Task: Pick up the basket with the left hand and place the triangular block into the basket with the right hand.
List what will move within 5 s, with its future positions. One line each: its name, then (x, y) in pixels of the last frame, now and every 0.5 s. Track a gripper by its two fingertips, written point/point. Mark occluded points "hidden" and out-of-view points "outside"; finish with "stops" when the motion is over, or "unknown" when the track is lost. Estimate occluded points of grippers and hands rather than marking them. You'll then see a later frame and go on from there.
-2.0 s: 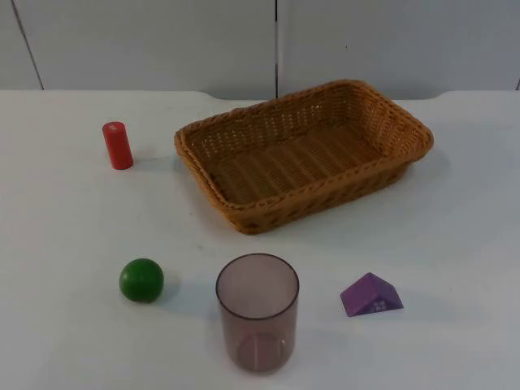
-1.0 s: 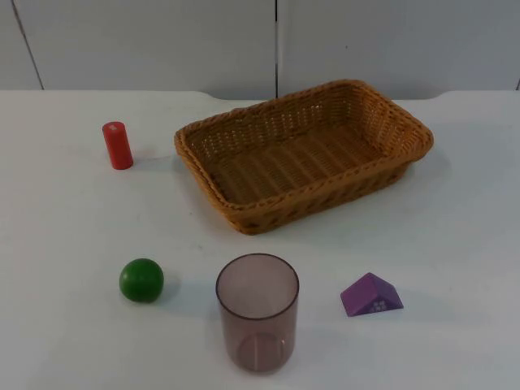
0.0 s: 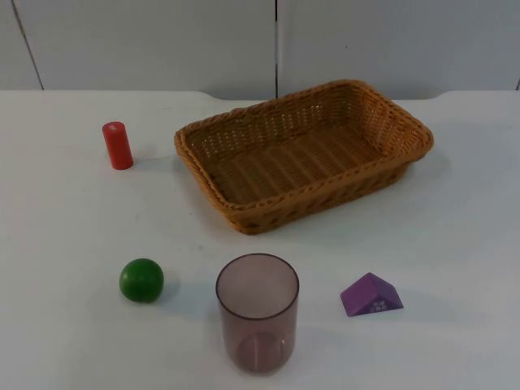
brown wicker basket: (304, 156) (304, 156) (304, 156) (304, 156) (304, 156) (304, 156) (304, 156) (312, 153) (318, 153) (338, 138) (322, 102)
left gripper: outside outside outside (71, 179)/(165, 154) (136, 168)/(219, 131) (158, 187)/(238, 151) (182, 203)/(258, 169) (209, 200)/(240, 186) (220, 198)/(233, 189) (217, 162)/(232, 159) (177, 121)/(196, 121)

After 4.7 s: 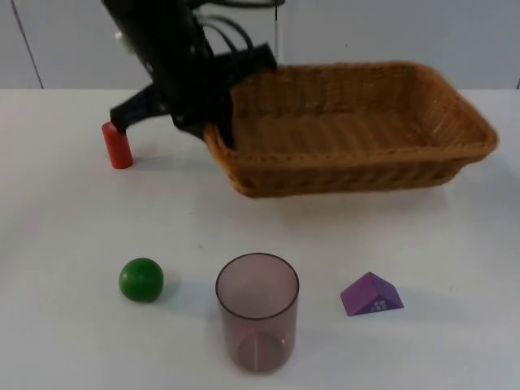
brown wicker basket: (348, 130) (305, 84) (241, 72) (185, 70) (186, 70) (187, 70) (187, 70) (187, 70) (193, 76) (223, 95) (322, 142)
purple triangular block: (371, 296) (371, 296) (371, 296) (371, 296) (371, 296) (371, 296) (371, 296) (369, 281) (438, 199) (507, 120) hidden
left gripper: (214, 144)/(232, 145) (152, 106)/(173, 105) (89, 108)/(110, 104) (39, 117)/(60, 111) (40, 117)/(60, 111) (40, 118)/(61, 111) (41, 118)/(62, 111) (41, 118)/(62, 111) (46, 122)/(67, 116) (73, 136)/(94, 131) (164, 175)/(184, 170)
right gripper: outside outside outside outside outside (381, 331)/(372, 249) (384, 339)/(372, 261) (379, 307)/(375, 269) (442, 221)/(448, 198) (505, 144)/(518, 127) outside

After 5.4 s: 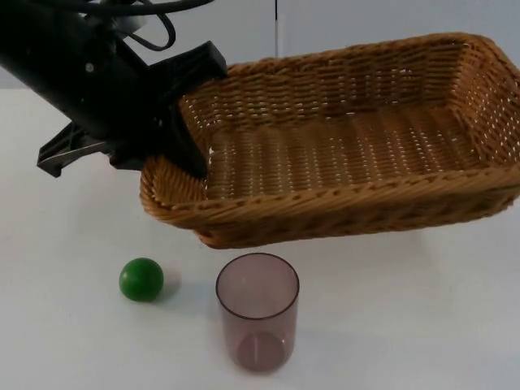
brown wicker basket: (341, 140) (340, 132) (338, 125) (337, 119) (336, 118) (353, 97) (353, 154) (344, 165) (336, 176) (333, 184) (333, 184)
purple triangular block: hidden hidden hidden (355, 137) (350, 140) (361, 116) (353, 171) (344, 182) (338, 192) (336, 202) (336, 202)
left gripper: (185, 177)/(205, 172) (184, 168)/(204, 163) (184, 159)/(203, 154) (182, 151)/(202, 146) (180, 149)/(200, 144) (210, 124)/(227, 121) (224, 175)/(240, 171) (221, 185)/(236, 181) (213, 194)/(239, 186) (187, 191)/(263, 166) (169, 149)/(257, 141)

